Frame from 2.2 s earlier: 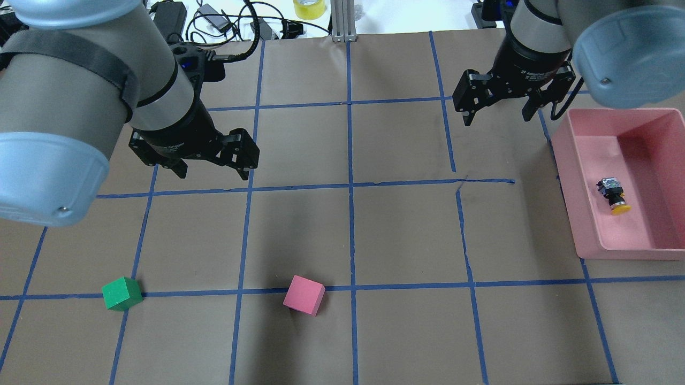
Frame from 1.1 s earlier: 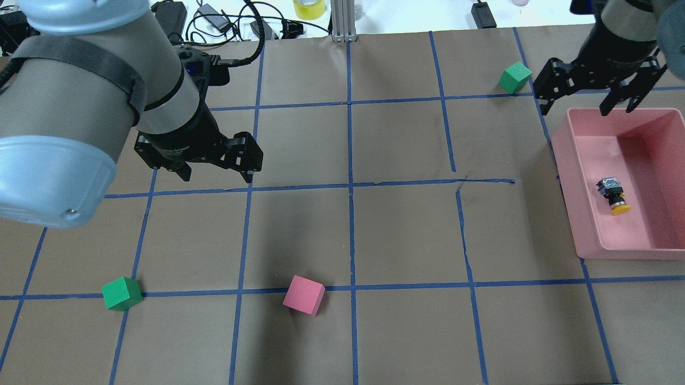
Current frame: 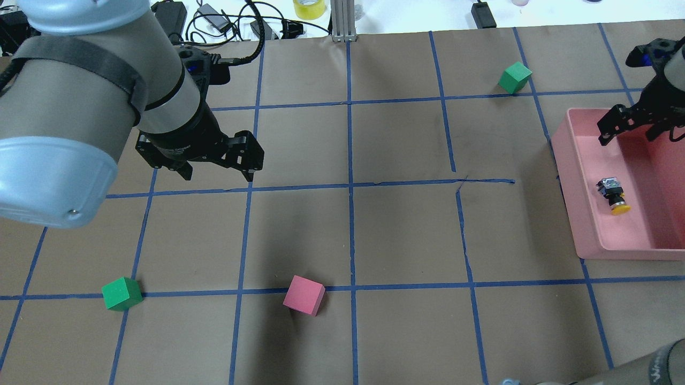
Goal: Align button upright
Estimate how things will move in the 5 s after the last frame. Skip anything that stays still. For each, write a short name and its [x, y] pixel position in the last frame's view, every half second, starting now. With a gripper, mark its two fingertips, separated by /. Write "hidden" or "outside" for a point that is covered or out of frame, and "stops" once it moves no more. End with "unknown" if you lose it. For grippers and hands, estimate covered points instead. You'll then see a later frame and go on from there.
black push button with yellow cap: [613, 196] [613, 196] [613, 196] [615, 195] [626, 179] [600, 147] [512, 140] [407, 161] [359, 186] [346, 203] [343, 209]
robot's right gripper: [605, 138]/[649, 134] [596, 170]/[636, 166] [595, 177]/[633, 173] [595, 183]/[623, 179] [612, 169]/[629, 167] [600, 127]/[620, 125] [496, 123]/[517, 121] [379, 148]/[398, 148] [344, 181]/[361, 181] [335, 188]/[351, 189] [334, 194]/[350, 194]

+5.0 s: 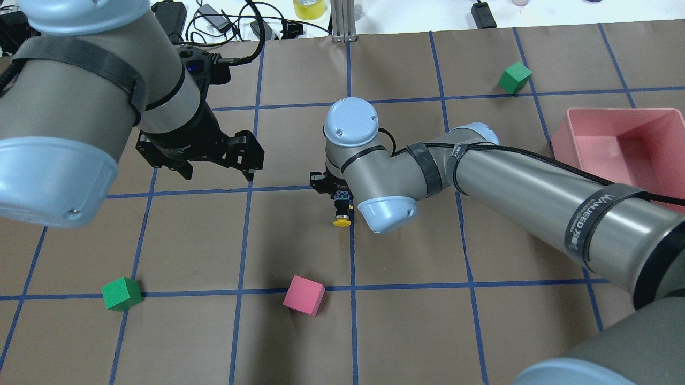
robot's left gripper: [192, 175]/[249, 176] [192, 174]/[249, 175] [192, 174]/[249, 175] [186, 155]/[242, 155] [206, 132]/[259, 130] [263, 168]/[311, 163] [298, 201]/[340, 195] [315, 213]/[354, 209] [324, 221]/[360, 219] [336, 220]/[355, 220] [343, 201]/[358, 201]
robot's right gripper: [334, 193]/[350, 194] [335, 199]/[351, 199] [330, 200]/[358, 200] [356, 185]/[396, 183] [428, 143]/[476, 143] [453, 95]/[510, 97] [456, 99]/[513, 101] [462, 108]/[518, 109] [462, 112]/[520, 113] stops

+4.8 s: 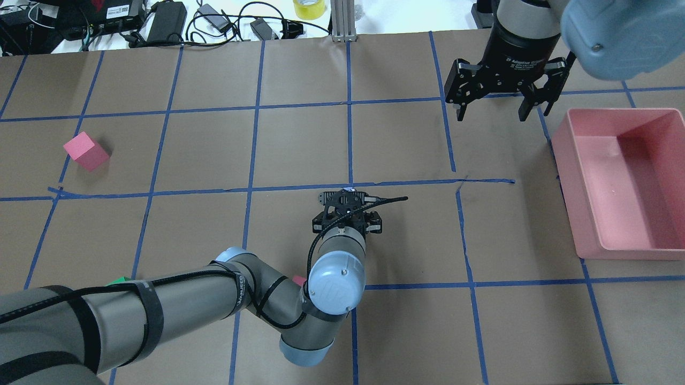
black push button with yellow cap: [349, 205] hidden [360, 168] [357, 172] [353, 176] stops
robot's left gripper: [341, 210]/[356, 210] [344, 185]/[359, 182] [356, 172]/[368, 160] [357, 172]/[364, 158] [355, 182]/[361, 169] [349, 182]/[358, 162] [316, 162]/[334, 127] [271, 145]/[304, 113] [208, 143]/[260, 132] [181, 150]/[238, 146] [178, 146]/[235, 147]

